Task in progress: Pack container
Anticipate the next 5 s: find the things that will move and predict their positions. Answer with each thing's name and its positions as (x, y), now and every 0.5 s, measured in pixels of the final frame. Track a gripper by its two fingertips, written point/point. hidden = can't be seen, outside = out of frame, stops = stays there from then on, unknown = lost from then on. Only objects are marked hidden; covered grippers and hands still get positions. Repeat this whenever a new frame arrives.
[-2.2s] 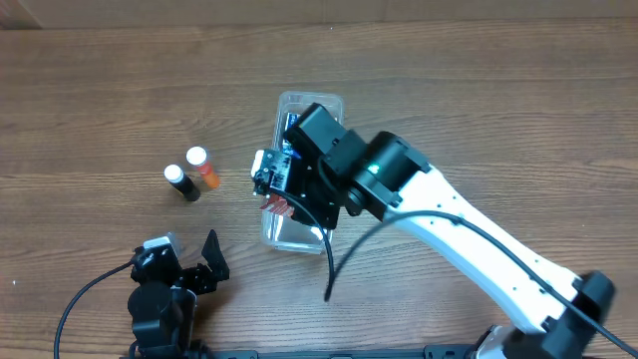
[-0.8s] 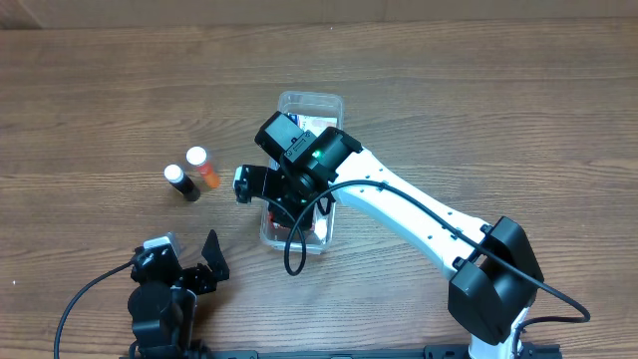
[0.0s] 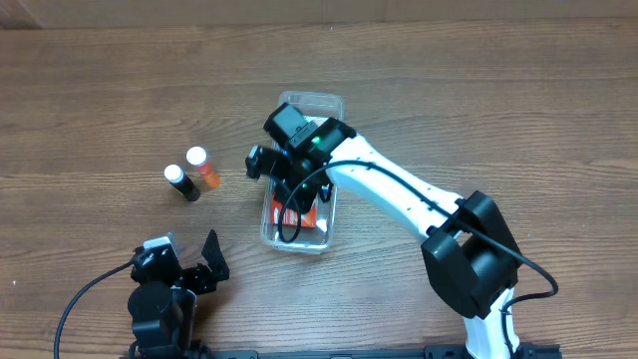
left gripper: (164, 237)/(212, 230) (164, 237)/(212, 230) (164, 237)/(212, 230) (164, 237)/(212, 230) (164, 237)/(212, 230) (164, 237)/(212, 230) (164, 237)/(212, 230) (164, 237)/(212, 230) (164, 237)/(212, 230) (163, 235)/(211, 227) (153, 224)/(206, 215)
right gripper: (298, 191)/(295, 219) (296, 189)/(304, 199) (291, 193)/(311, 192) (291, 196)/(311, 193) (288, 208)/(309, 201) (283, 221)/(307, 213) (280, 220)/(307, 214) (279, 215)/(307, 207) (350, 155)/(367, 160) (450, 86)/(456, 106) (473, 82)/(480, 100)

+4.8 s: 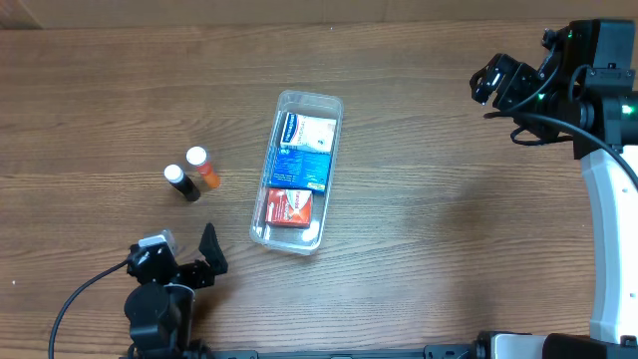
orange bottle with white cap: (203, 168) (203, 168) (203, 168) (203, 168) (203, 168) (203, 168) (203, 168) (204, 169) (209, 151) (278, 180) (307, 179)
left gripper: (161, 232)/(209, 223) (144, 215)/(202, 206) (170, 160)/(200, 179) (171, 126)/(184, 162) (174, 113)/(184, 149) (205, 116)/(208, 153) (211, 126)/(213, 159) (205, 146)/(206, 163) (208, 124)/(208, 142) (272, 164)/(287, 173) (300, 168)/(318, 178)

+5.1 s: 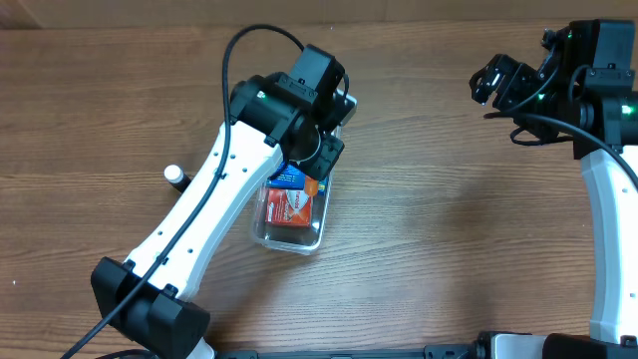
dark bottle with white cap: (181, 182) (181, 182) (181, 182) (181, 182) (181, 182) (181, 182) (181, 182) (181, 182) (181, 182) (184, 178) (196, 161)
left gripper: (304, 168)/(322, 177) (307, 179)/(324, 188) (309, 181)/(326, 190) (309, 182)/(327, 193) (307, 177)/(334, 193) (227, 131)/(236, 170) (188, 145)/(197, 184) (180, 160)/(187, 184) (178, 164)/(184, 182) (181, 161)/(186, 178) (201, 147)/(205, 165)

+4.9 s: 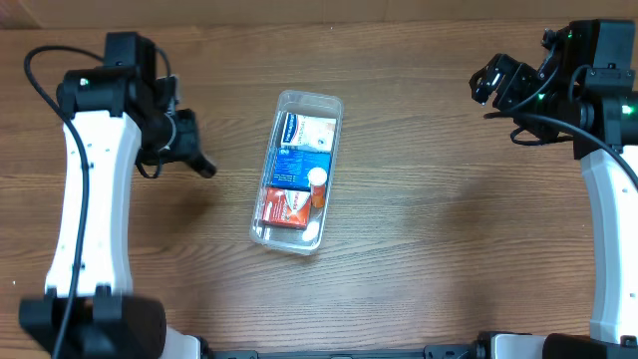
red medicine box: (286, 207) (286, 207) (286, 207) hidden hidden (286, 207) (286, 207) (286, 207) (287, 205) (290, 194) (290, 194)
dark bottle with white cap: (196, 161) hidden hidden hidden (293, 231) (292, 231) (295, 230) (295, 229) (289, 226) (294, 219) (293, 221)
left gripper: (190, 142)/(194, 160) (269, 185)/(270, 204) (280, 222)/(293, 218) (275, 233)/(296, 224) (280, 231)/(303, 232) (281, 226)/(303, 228) (284, 222)/(305, 225) (284, 221)/(305, 224) (278, 218)/(299, 222) (282, 211)/(304, 216) (267, 218)/(296, 228)

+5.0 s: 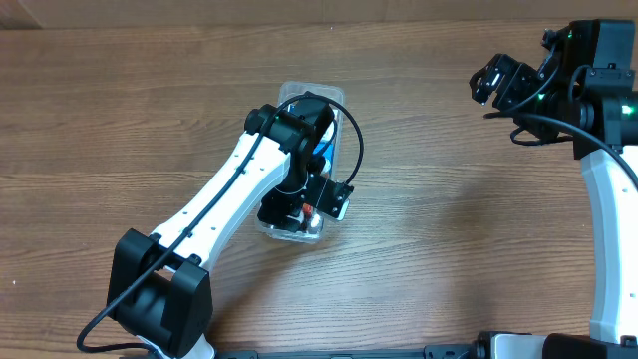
left gripper: (268, 220)/(298, 229) (248, 189)/(265, 213) (228, 157)/(232, 196) (219, 137)/(215, 185) (212, 145)/(220, 189) (186, 215)/(241, 227) (194, 229)/(247, 243) stops
right gripper: (473, 82)/(480, 100) (473, 82)/(480, 100) (473, 82)/(480, 100) (473, 82)/(480, 100) (473, 82)/(480, 100) (473, 82)/(480, 100) (473, 82)/(480, 100) (494, 119)/(475, 134) (515, 157)/(470, 169) (521, 185)/(462, 195) (504, 198)/(448, 210)

